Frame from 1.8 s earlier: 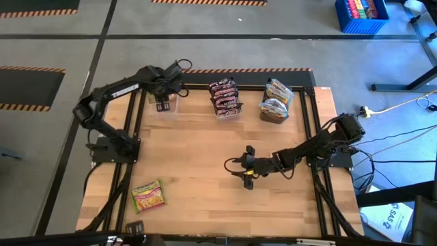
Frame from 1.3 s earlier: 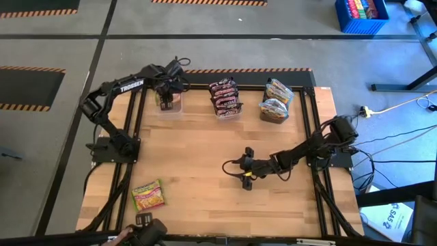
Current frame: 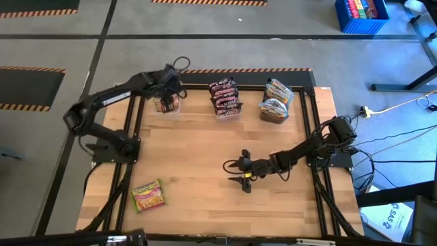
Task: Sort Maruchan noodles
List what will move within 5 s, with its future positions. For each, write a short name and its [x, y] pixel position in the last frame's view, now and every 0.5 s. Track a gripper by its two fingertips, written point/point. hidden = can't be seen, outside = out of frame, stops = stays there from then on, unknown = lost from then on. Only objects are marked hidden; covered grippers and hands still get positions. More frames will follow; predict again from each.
green and pink Maruchan noodle packet: [148, 196] [148, 196] [148, 196] [147, 198] [147, 202] [158, 199] [183, 192] [197, 191] stops
robot's left gripper: [168, 89]/[170, 96] [168, 130]/[171, 136] [151, 165]/[155, 172] [143, 181]/[147, 188] [150, 190]/[150, 199] [154, 192]/[154, 201] [187, 190]/[186, 199] [212, 176]/[212, 185] [195, 167]/[195, 175] [194, 164]/[196, 172] [193, 170]/[195, 177]
robot's right gripper: [228, 178]/[228, 167] [223, 181]/[223, 170] [223, 181]/[223, 170] [222, 181]/[222, 170] [222, 182]/[222, 170] [222, 181]/[222, 170] [221, 181]/[221, 170] [223, 181]/[223, 169] [214, 195]/[212, 182] [204, 201]/[201, 189] [204, 200]/[201, 188]

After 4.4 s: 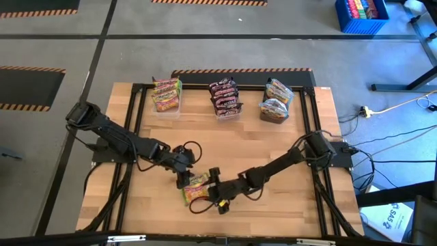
green and pink Maruchan noodle packet: [196, 189] [196, 189] [197, 189] [197, 190] [197, 191] [198, 196] [198, 199] [200, 201] stops
robot's left gripper: [193, 169]/[194, 176] [194, 167]/[196, 174] [193, 180]/[194, 185] [195, 181]/[196, 186] [192, 180]/[195, 186] [197, 189]/[199, 196] [196, 193]/[197, 198] [195, 194]/[195, 197] [195, 194]/[194, 198] [195, 189]/[195, 191] [195, 188]/[195, 194]
robot's right gripper: [205, 200]/[202, 188] [204, 200]/[201, 189] [204, 202]/[202, 190] [204, 201]/[202, 190] [204, 201]/[201, 189] [204, 202]/[201, 191] [204, 204]/[201, 192] [208, 203]/[205, 192] [227, 195]/[225, 183] [229, 184]/[229, 173] [213, 208]/[211, 195]

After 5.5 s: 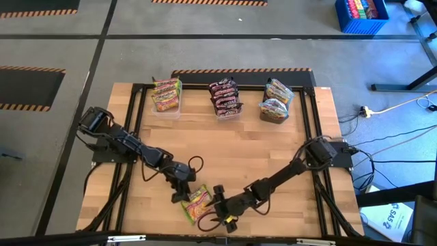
green and pink Maruchan noodle packet: [199, 204] [198, 203] [200, 203] [202, 202] [204, 202] [205, 202] [206, 202] [207, 201] [208, 201] [209, 201] [212, 198]
robot's left gripper: [190, 195]/[190, 202] [188, 193]/[189, 199] [193, 197]/[194, 201] [194, 196]/[195, 200] [195, 196]/[196, 199] [196, 196]/[197, 199] [198, 195]/[197, 199] [191, 200]/[186, 207] [189, 204]/[187, 214] [197, 208]/[196, 218] [202, 200]/[202, 209]
robot's right gripper: [210, 220]/[206, 208] [207, 218]/[203, 206] [207, 214]/[204, 203] [208, 209]/[205, 198] [211, 212]/[208, 202] [214, 214]/[210, 203] [227, 203]/[225, 192] [228, 200]/[229, 188] [220, 199]/[223, 190] [216, 199]/[220, 192] [211, 197]/[215, 192]

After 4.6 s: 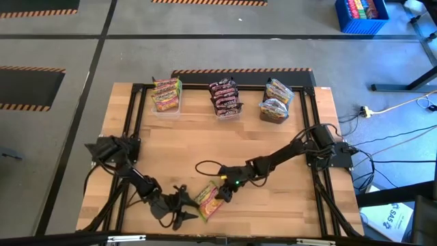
green and pink Maruchan noodle packet: [209, 201] [212, 197] [216, 194] [218, 189] [217, 175] [214, 166] [210, 164] [209, 160] [202, 149] [187, 128] [172, 108]
robot's left gripper: [198, 206]/[198, 216] [203, 198]/[203, 207] [205, 199]/[205, 208] [210, 186]/[209, 196] [214, 172]/[212, 182] [213, 162]/[212, 171] [211, 167]/[209, 175] [209, 165]/[208, 171] [202, 151]/[202, 155] [191, 129]/[192, 133] [166, 98]/[169, 103]
robot's right gripper: [215, 199]/[219, 193] [211, 197]/[214, 191] [213, 196]/[213, 193] [217, 196]/[218, 191] [214, 179]/[214, 175] [214, 175]/[214, 171] [208, 171]/[208, 166] [211, 175]/[211, 164] [226, 169]/[227, 154] [231, 168]/[232, 153] [231, 171]/[232, 156]

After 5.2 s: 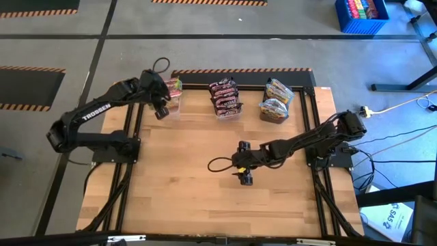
robot's left gripper: [164, 98]/[167, 102] [171, 101]/[173, 105] [170, 104]/[173, 107] [165, 102]/[169, 107] [178, 98]/[180, 103] [195, 129]/[195, 130] [190, 142]/[190, 142] [180, 139]/[180, 139] [176, 136]/[176, 136] [171, 135]/[171, 135] [173, 134]/[173, 135]
robot's right gripper: [232, 174]/[232, 159] [232, 175]/[231, 161] [232, 175]/[231, 161] [232, 177]/[231, 162] [227, 174]/[227, 161] [244, 154]/[244, 154] [265, 145]/[264, 144] [272, 143]/[272, 141] [276, 142]/[276, 141] stops

